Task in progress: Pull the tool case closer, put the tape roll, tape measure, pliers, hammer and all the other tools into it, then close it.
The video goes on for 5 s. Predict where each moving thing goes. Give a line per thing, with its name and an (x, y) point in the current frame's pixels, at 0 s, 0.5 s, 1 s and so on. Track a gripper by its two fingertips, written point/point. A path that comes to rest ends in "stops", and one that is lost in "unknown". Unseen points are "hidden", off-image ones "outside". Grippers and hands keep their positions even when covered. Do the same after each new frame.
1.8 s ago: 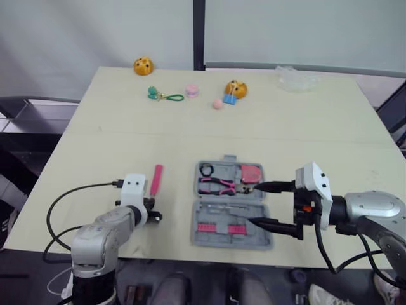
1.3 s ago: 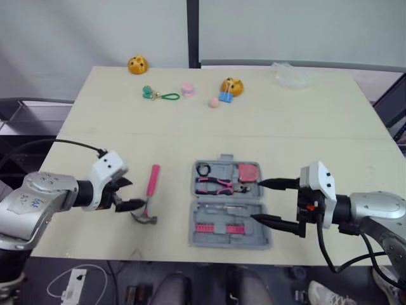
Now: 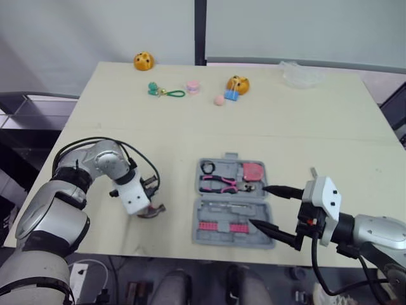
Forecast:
pink-handled hammer: (144, 197) (129, 204) (133, 206) (141, 200) (141, 200) (141, 200) (142, 199) (144, 199) (142, 198) (150, 179) (199, 204)
left gripper: (150, 197)/(142, 193) (144, 201)/(142, 196) (143, 193)/(139, 188) (147, 185)/(140, 183) (148, 187)/(140, 186) (149, 189)/(141, 188) (151, 188)/(142, 188) (153, 187)/(144, 187) (150, 185)/(142, 184) (167, 173)/(164, 168) (219, 208)/(219, 202)
right gripper: (248, 220)/(262, 188) (245, 219)/(257, 187) (244, 216)/(254, 184) (245, 217)/(254, 186) (245, 217)/(254, 186) (245, 217)/(254, 186) (246, 218)/(255, 186) (247, 218)/(256, 187) (247, 220)/(255, 188) (260, 223)/(271, 194) (278, 246)/(290, 215)

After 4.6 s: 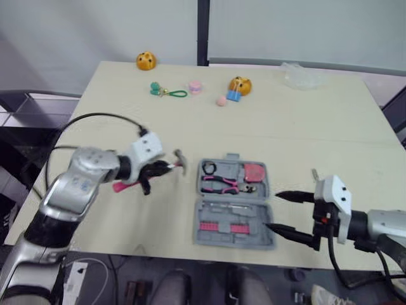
pink-handled hammer: (152, 174) (211, 211) (224, 213) (233, 215) (233, 216) (233, 216) (233, 216) (232, 217) (231, 219) (229, 218) (228, 217)
left gripper: (172, 170)/(169, 165) (231, 218)/(231, 212) (244, 215)/(244, 210) (252, 218)/(252, 213) (240, 215)/(241, 201) (235, 214)/(235, 201) (237, 216)/(237, 213) (235, 218)/(235, 215) (235, 220)/(234, 217) (212, 216)/(209, 200) (146, 212)/(137, 188)
right gripper: (264, 224)/(275, 195) (282, 251)/(294, 220) (282, 249)/(296, 219) (283, 247)/(297, 217) (283, 243)/(298, 214) (285, 240)/(300, 212) (287, 240)/(302, 212) (286, 241)/(301, 213) (286, 242)/(300, 215) (304, 238)/(321, 213) (353, 228)/(377, 210)

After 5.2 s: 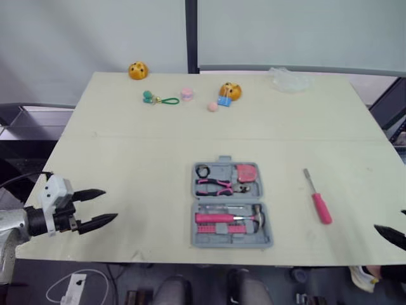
pink-handled screwdriver: (322, 198) (315, 196) (307, 199) (300, 201) (294, 203) (292, 204) (290, 206) (300, 209) (313, 212) (312, 212) (301, 210)
left gripper: (118, 214)/(106, 192) (193, 206)/(193, 169) (197, 210)/(199, 172) (201, 215)/(205, 175) (203, 217)/(207, 177) (200, 217)/(203, 178) (197, 217)/(200, 178) (197, 217)/(199, 178) (197, 217)/(199, 178) (198, 218)/(201, 179) (200, 220)/(203, 182)
right gripper: (374, 225)/(400, 211) (308, 202)/(319, 201) (301, 203)/(312, 202) (294, 203)/(305, 202) (292, 203)/(299, 201) (296, 203)/(294, 197) (300, 203)/(288, 192) (304, 209)/(295, 198) (309, 217)/(304, 207) (305, 214)/(306, 207) (296, 205)/(303, 199)

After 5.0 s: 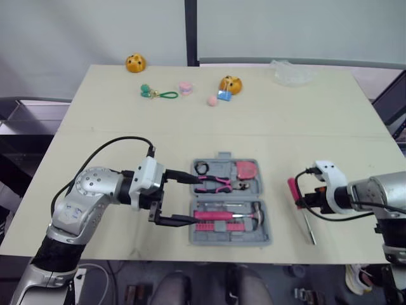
pink-handled screwdriver: (301, 210) (299, 207) (298, 206) (298, 206) (298, 206) (298, 198) (271, 211) (240, 227) (228, 234) stops
left gripper: (200, 220)/(204, 182) (200, 220)/(204, 182) (199, 222)/(204, 183) (197, 221)/(203, 183) (197, 220)/(203, 183) (194, 218)/(198, 181) (182, 230)/(188, 194) (169, 243)/(178, 208) (167, 246)/(175, 212) (171, 242)/(179, 208) (177, 239)/(185, 204)
right gripper: (296, 204)/(303, 199) (296, 204)/(300, 198) (300, 214)/(298, 205) (289, 202)/(302, 201) (291, 200)/(302, 199) (288, 192)/(299, 189) (264, 209)/(271, 204) (237, 230)/(240, 223) (224, 238)/(229, 231) (216, 235)/(217, 227) (215, 235)/(215, 230)

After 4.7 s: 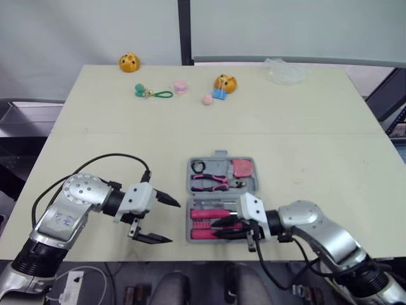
pink-handled hammer: (228, 217) (228, 217) (228, 217) (228, 217) (228, 217) (228, 217) (228, 218) (227, 223) (226, 227) stops
pink-handled screwdriver: (228, 234) (228, 234) (228, 234) (228, 234) (228, 234) (228, 235) (229, 239) (228, 244) (227, 250) stops
grey tool case: (226, 201) (226, 201) (226, 201) (228, 201) (228, 201) (228, 202) (228, 205) (227, 209) (227, 213) stops
left gripper: (173, 241)/(181, 206) (180, 238)/(187, 203) (179, 238)/(187, 203) (166, 216)/(169, 188) (182, 200)/(182, 193) (193, 199)/(194, 195) (195, 201)/(197, 198) (194, 205)/(196, 202) (193, 208)/(195, 206) (195, 216)/(196, 214) (198, 227)/(198, 224)
right gripper: (213, 234)/(211, 225) (216, 236)/(217, 232) (218, 239)/(220, 236) (287, 221)/(291, 193) (273, 200)/(274, 194) (263, 197)/(264, 195) (257, 200)/(258, 198) (257, 204)/(258, 202) (256, 208)/(258, 206) (254, 203)/(255, 201) (250, 193)/(249, 190)

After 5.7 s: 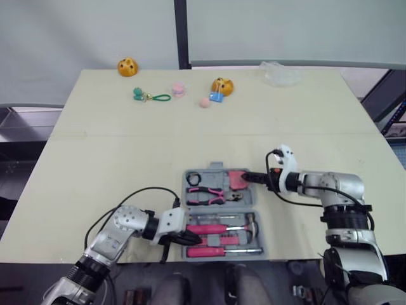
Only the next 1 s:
right gripper: (244, 180)/(242, 175) (235, 181)/(232, 177) (244, 179)/(242, 174)

